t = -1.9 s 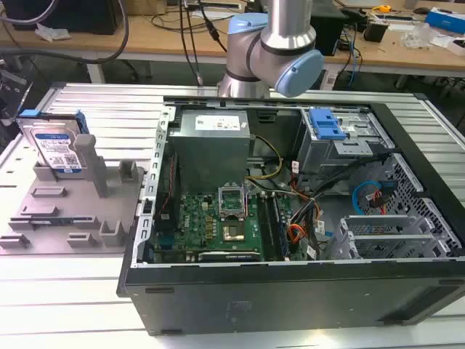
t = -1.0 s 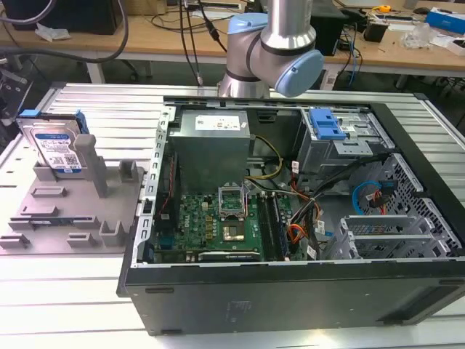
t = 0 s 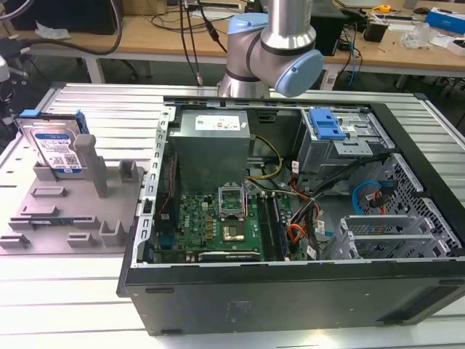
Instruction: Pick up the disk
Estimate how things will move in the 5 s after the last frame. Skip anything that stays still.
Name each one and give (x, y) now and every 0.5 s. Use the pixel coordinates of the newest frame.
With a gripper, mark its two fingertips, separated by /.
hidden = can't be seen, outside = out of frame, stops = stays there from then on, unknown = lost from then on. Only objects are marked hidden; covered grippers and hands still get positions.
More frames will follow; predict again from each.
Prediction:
black two-finger gripper: (10, 132)/(0, 143) (16, 135)/(0, 147) (26, 135)/(0, 147) (27, 135)/(0, 148) (27, 134)/(0, 149) (26, 134)/(0, 151) (25, 133)/(0, 153) (24, 134)/(1, 154) (24, 132)/(3, 152) (26, 128)/(7, 148) (31, 119)/(13, 137)

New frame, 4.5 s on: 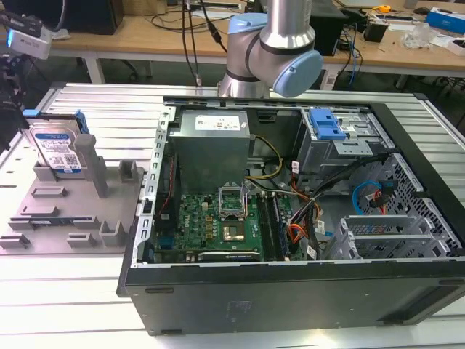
black two-finger gripper: (26, 128)/(7, 148) (31, 119)/(13, 137) (35, 111)/(19, 127) (37, 107)/(21, 121) (37, 105)/(21, 120) (36, 104)/(21, 118) (36, 104)/(21, 117) (36, 105)/(21, 119) (35, 106)/(21, 120) (35, 106)/(21, 120) (37, 109)/(24, 124)

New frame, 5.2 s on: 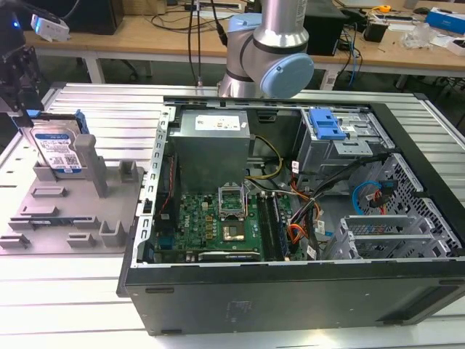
black two-finger gripper: (39, 110)/(25, 126) (40, 113)/(27, 129) (42, 116)/(29, 132) (42, 118)/(29, 134) (43, 120)/(30, 136) (43, 120)/(31, 136) (43, 120)/(31, 136) (42, 121)/(32, 136) (40, 125)/(34, 135) (38, 125)/(34, 133) (37, 121)/(32, 130)

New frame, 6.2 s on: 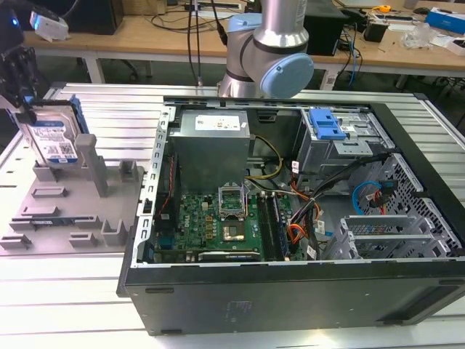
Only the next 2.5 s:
hard disk in blue caddy: (53, 135) (48, 121) (42, 107) (34, 87) (27, 70) (21, 55)
black two-finger gripper: (32, 113)/(28, 121) (24, 96)/(19, 105) (15, 80)/(10, 89) (4, 55)/(3, 63) outside outside

